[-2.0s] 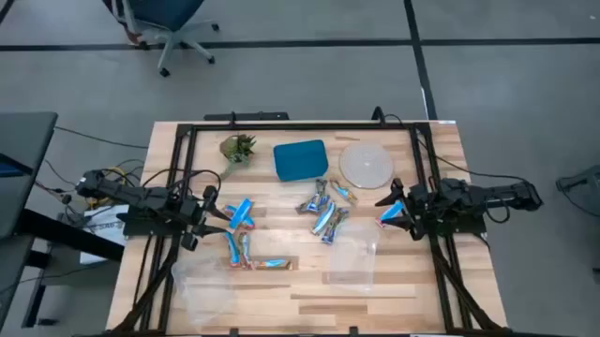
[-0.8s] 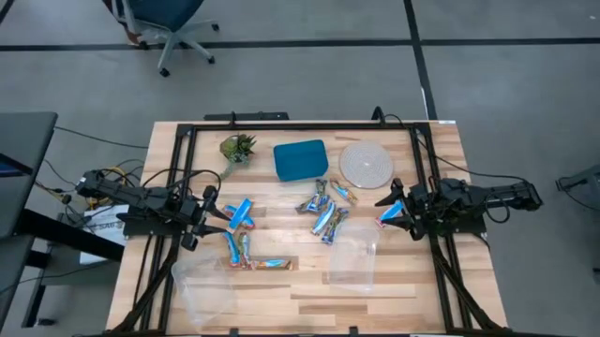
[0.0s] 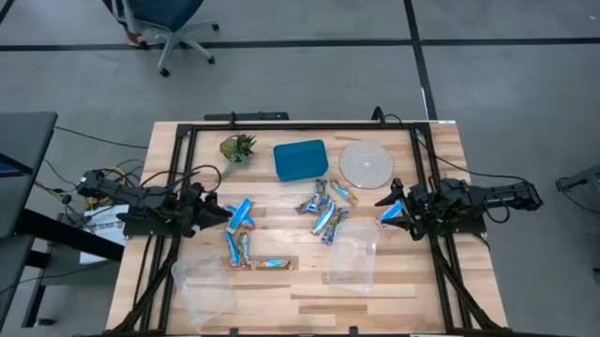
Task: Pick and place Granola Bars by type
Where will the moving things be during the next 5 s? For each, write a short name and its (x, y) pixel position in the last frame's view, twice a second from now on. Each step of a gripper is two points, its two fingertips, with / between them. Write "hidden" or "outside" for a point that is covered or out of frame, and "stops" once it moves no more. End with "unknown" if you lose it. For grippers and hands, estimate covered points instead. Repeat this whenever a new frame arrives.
robot's left gripper: (233, 214)/(230, 218) (232, 190)/(231, 191) (229, 182)/(228, 181) (227, 178)/(227, 178) (236, 179)/(240, 184) (233, 175)/(239, 181) (236, 188)/(239, 197) (243, 190)/(244, 199) (243, 190)/(245, 199) (243, 186)/(245, 195) (243, 169)/(248, 175)
robot's right gripper: (381, 221)/(375, 206) (379, 217)/(374, 202) (388, 203)/(379, 195) (387, 186)/(381, 178) (364, 189)/(371, 179) (384, 196)/(400, 194) (383, 208)/(398, 211) (382, 216)/(396, 220) (372, 210)/(385, 215) (372, 210)/(374, 210) (341, 177)/(342, 176)

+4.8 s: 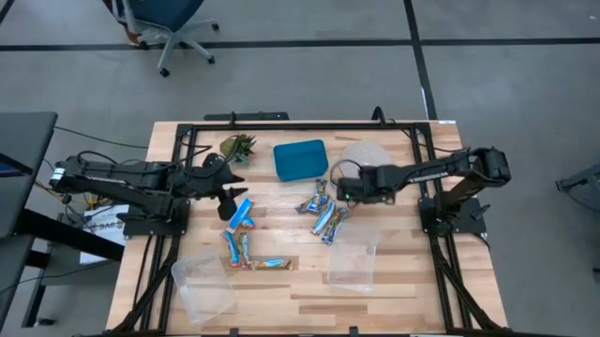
blue granola bar: (239, 215) (239, 215) (239, 215) (239, 215) (239, 215) (239, 215) (239, 215) (240, 217) (251, 226) (271, 195) (291, 163)
blue granola bar: (240, 217) (240, 217) (240, 217) (240, 217) (240, 217) (240, 217) (240, 217) (242, 218) (251, 227) (259, 222) (267, 218)
robot's left gripper: (245, 179)/(249, 187) (243, 162)/(249, 167) (251, 159)/(257, 163) (255, 170)/(259, 177) (228, 202)/(229, 210) (225, 209)/(226, 218) (230, 209)/(230, 218) (232, 215)/(232, 216) (241, 231)/(241, 231) (267, 228)/(267, 228) (291, 169)/(291, 169)
robot's right gripper: (357, 195)/(359, 195) (325, 161)/(326, 160) (321, 161)/(323, 159) (315, 172)/(319, 163) (341, 203)/(342, 193) (348, 210)/(350, 200) (348, 215)/(350, 205) (348, 215)/(350, 205) (349, 215)/(351, 205) (347, 212)/(349, 202) (333, 179)/(337, 170)

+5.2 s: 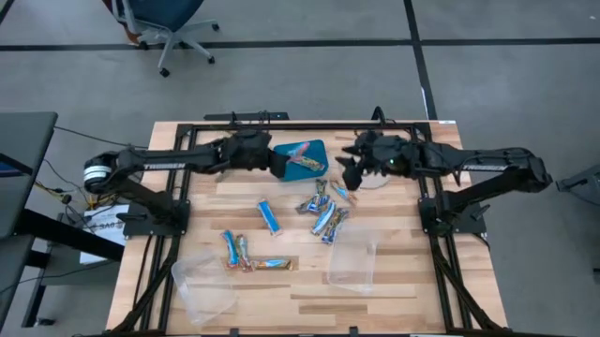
blue granola bar: (295, 154) (302, 161) (306, 168) stops
orange and blue granola bar: (272, 265) (272, 265) (272, 265) (272, 265) (272, 265) (272, 265) (272, 265) (273, 264) (276, 262) (279, 260) (282, 258)
robot's left gripper: (289, 158)/(289, 158) (293, 155)/(295, 157) (293, 164)/(296, 169) (260, 217)/(265, 221) (238, 243)/(245, 245) (238, 253)/(245, 255) (237, 255)/(244, 256) (244, 256)/(244, 256) (275, 208)/(275, 208) (283, 156)/(283, 156) (290, 159)/(291, 160)
robot's right gripper: (336, 157)/(342, 149) (339, 146)/(345, 139) (337, 160)/(342, 152) (346, 185)/(350, 176) (349, 190)/(352, 180) (345, 203)/(345, 192) (343, 206)/(342, 195) (343, 206)/(342, 195) (335, 186)/(335, 175) (348, 149)/(354, 142) (349, 148)/(355, 142)

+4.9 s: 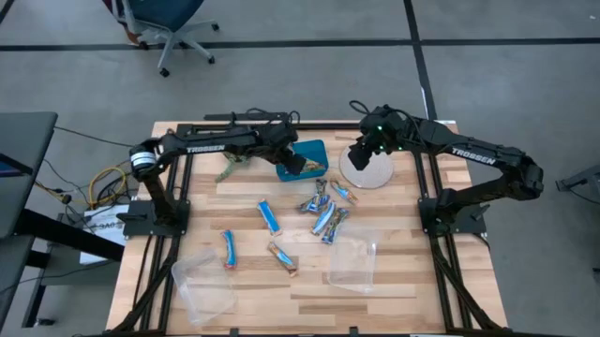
blue granola bar: (230, 249) (230, 249) (230, 249) (230, 249) (230, 249) (230, 249) (230, 249) (243, 226) (264, 189) (285, 151) (293, 149)
robot's left gripper: (290, 158)/(290, 159) (287, 156)/(293, 159) (265, 186)/(267, 187) (237, 227)/(246, 229) (229, 242)/(240, 245) (224, 251)/(235, 253) (226, 254)/(231, 255) (249, 244)/(249, 244) (279, 175)/(279, 175) (289, 148)/(290, 149) (290, 154)/(297, 158)
robot's right gripper: (349, 148)/(355, 141) (348, 150)/(354, 144) (344, 163)/(348, 155) (341, 176)/(345, 167) (337, 201)/(335, 191) (337, 208)/(334, 198) (336, 208)/(333, 197) (335, 204)/(332, 194) (332, 163)/(335, 154) (343, 148)/(348, 142) (345, 151)/(351, 144)

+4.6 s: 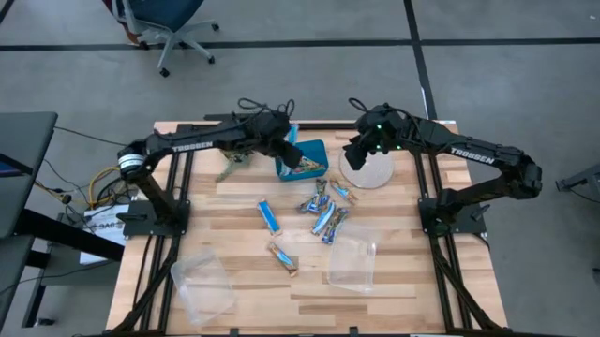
blue granola bar: (290, 143) (294, 151) (298, 159) stops
orange and blue granola bar: (343, 192) (343, 192) (343, 192) (343, 192) (342, 192) hidden (366, 249) (357, 269) (355, 267) stops
robot's left gripper: (290, 151)/(292, 152) (291, 154)/(298, 159) (293, 155)/(296, 163) (276, 167)/(278, 175) (273, 181)/(274, 190) (270, 197)/(268, 206) (265, 206)/(262, 215) (263, 207)/(260, 217) (265, 189)/(267, 197) (262, 182)/(267, 187) (263, 179)/(268, 184)
robot's right gripper: (343, 148)/(349, 142) (346, 154)/(352, 148) (354, 191)/(360, 185) (344, 198)/(349, 192) (343, 198)/(344, 197) (340, 208)/(340, 207) (362, 256)/(363, 255) (356, 260)/(361, 257) (333, 228)/(334, 221) (330, 220)/(327, 212) (326, 228)/(323, 220)

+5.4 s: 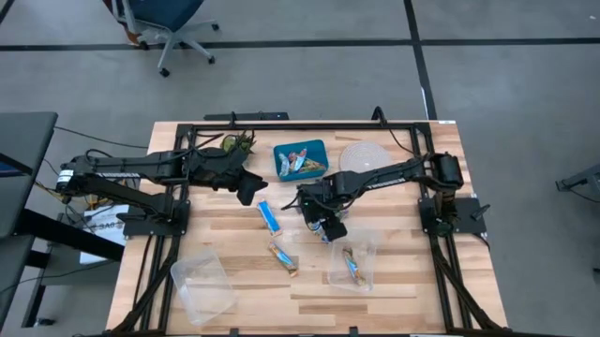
blue and white granola bar: (322, 217) (324, 218) (325, 218) hidden hidden (342, 242) (345, 262) (345, 269) stops
robot's left gripper: (263, 179)/(268, 184) (263, 179)/(267, 184) (263, 179)/(268, 184) (264, 184)/(267, 190) (271, 201)/(268, 209) (267, 220)/(262, 229) (264, 223)/(259, 231) (262, 210)/(261, 219) (242, 207)/(244, 212) (239, 213)/(239, 219) (263, 235)/(261, 243)
robot's right gripper: (322, 225)/(317, 214) (323, 227)/(318, 217) (324, 221)/(323, 219) (317, 215)/(317, 215) (332, 215)/(332, 215) (341, 257)/(341, 257) (347, 260)/(347, 256) (314, 247)/(316, 241) (292, 258)/(294, 251) (287, 259)/(288, 252) (318, 248)/(319, 240)

